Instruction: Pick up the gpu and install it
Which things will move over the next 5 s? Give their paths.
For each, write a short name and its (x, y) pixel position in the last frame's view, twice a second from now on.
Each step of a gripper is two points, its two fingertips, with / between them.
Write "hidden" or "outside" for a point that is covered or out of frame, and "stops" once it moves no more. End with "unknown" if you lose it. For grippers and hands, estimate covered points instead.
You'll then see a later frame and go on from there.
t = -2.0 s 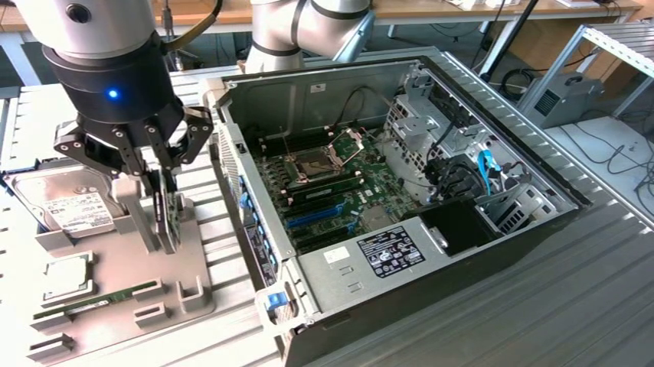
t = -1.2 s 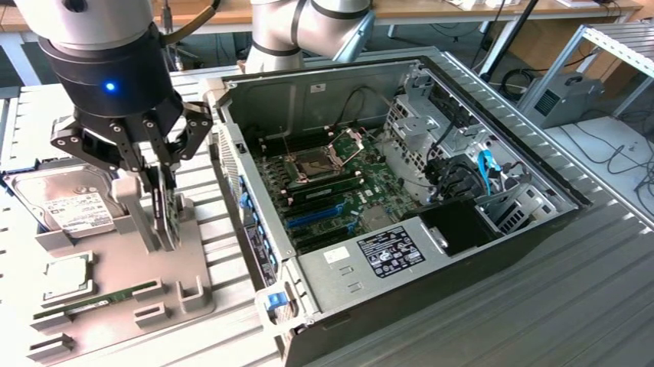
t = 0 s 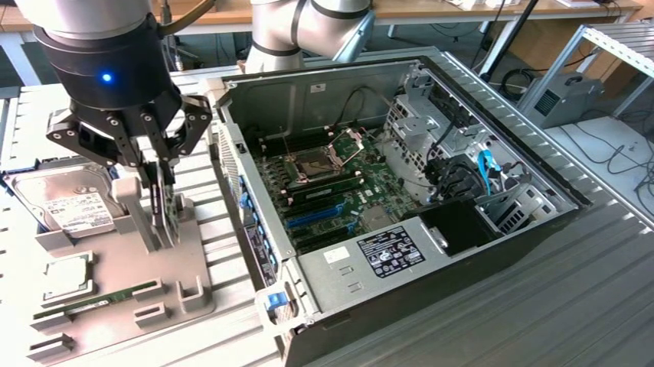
graphics card: (165, 203) (164, 201) (163, 199) (162, 197) (161, 195) (160, 192) (160, 190) (159, 188) (158, 186) (157, 183) (156, 180)
gripper: (169, 179)/(153, 182) (168, 177)/(152, 180) (168, 175)/(151, 178) (167, 173)/(150, 176) (166, 171)/(150, 174) (166, 169)/(149, 172) (165, 167)/(148, 170) (165, 165)/(147, 168) (164, 163)/(147, 166) (163, 160)/(146, 163) (162, 157)/(144, 160)

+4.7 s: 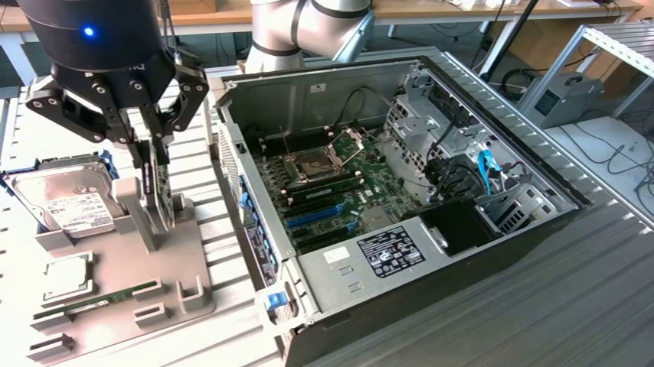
graphics card: (156, 181) (156, 179) (155, 176) (154, 174) (153, 172) (152, 169) (151, 167) (150, 164) (150, 161) (149, 159) (148, 156)
gripper: (163, 159)/(145, 162) (162, 156)/(144, 159) (161, 154)/(143, 157) (160, 151)/(142, 154) (159, 149)/(141, 152) (158, 146)/(140, 149) (158, 143)/(139, 146) (157, 140)/(138, 143) (156, 138)/(137, 141) (155, 135)/(136, 138) (154, 132)/(135, 135)

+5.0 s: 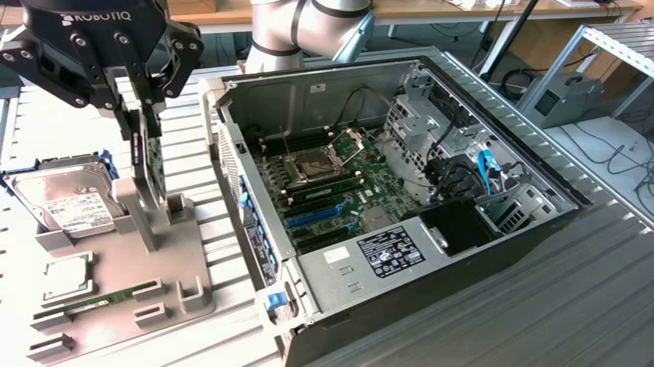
graphics card: (148, 156) (147, 153) (146, 150) (145, 148) (145, 146) (144, 144) (143, 142) (147, 141) (151, 140) (155, 140) (160, 139)
gripper: (154, 132)/(135, 135) (153, 129)/(134, 132) (152, 126)/(133, 129) (152, 124)/(132, 127) (151, 121)/(131, 124) (149, 117)/(129, 120) (150, 117)/(129, 119) (151, 117)/(131, 119) (156, 117)/(136, 119) (161, 117)/(142, 119) (167, 116)/(147, 119)

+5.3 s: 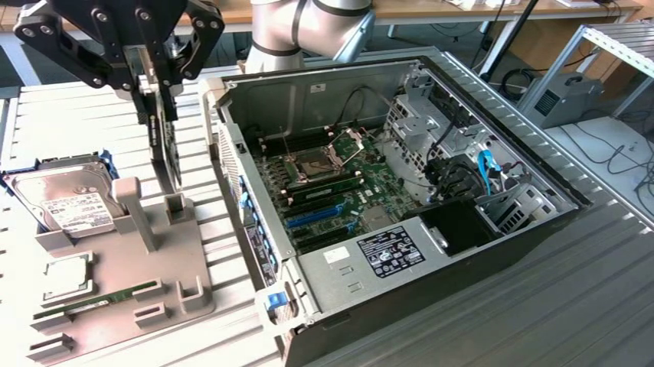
graphics card: (163, 138) (172, 136) (179, 135) (184, 134) (190, 133) (196, 132) (202, 131) (207, 131) (213, 130) (219, 129) (225, 128)
gripper: (170, 116)/(151, 119) (176, 116)/(156, 118) (185, 115)/(167, 118) (191, 115)/(172, 117) (196, 114)/(178, 116) (202, 114)/(184, 116) (207, 113)/(190, 115) (212, 112)/(195, 115) (218, 112)/(200, 114) (223, 111)/(205, 114) (230, 111)/(212, 113)

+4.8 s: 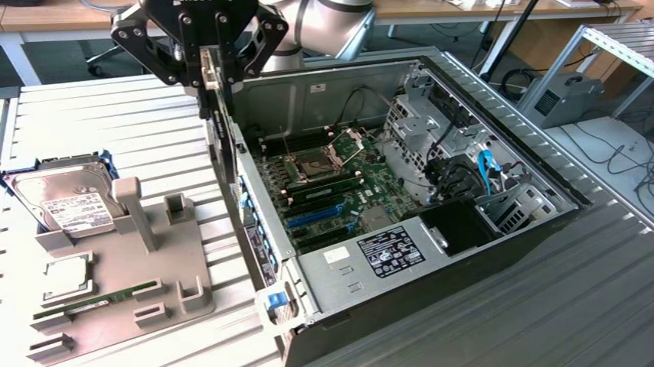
graphics card: (223, 128) (228, 128) (233, 127) (238, 126) (243, 126) (248, 125) (251, 124) (254, 124) (256, 123) (260, 123) (265, 123)
gripper: (226, 111)/(209, 113) (232, 110)/(216, 113) (237, 110)/(220, 112) (242, 109)/(225, 111) (248, 108)/(231, 110) (251, 108)/(235, 110) (255, 107)/(238, 109) (257, 107)/(241, 109) (259, 107)/(243, 109) (262, 106)/(246, 108) (266, 106)/(251, 108)

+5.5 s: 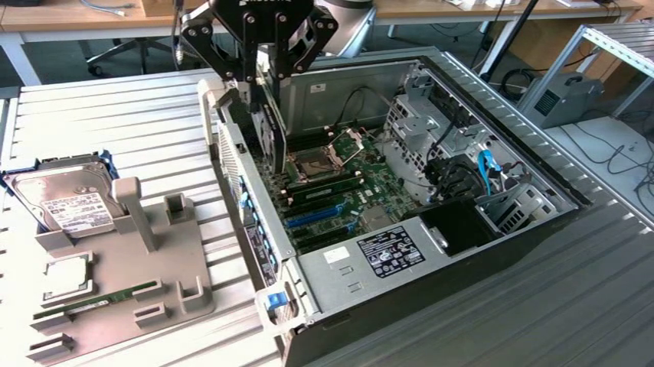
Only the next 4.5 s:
graphics card: (271, 123) (273, 124) (276, 125) (278, 125) (280, 127) (281, 129) (282, 131) stops
gripper: (272, 105)/(256, 107) (276, 104)/(261, 107) (279, 105)/(264, 107) (281, 107)/(265, 109) (282, 108)/(267, 110) (283, 110)/(268, 112) (284, 112)/(269, 114) (284, 114)/(269, 116) stops

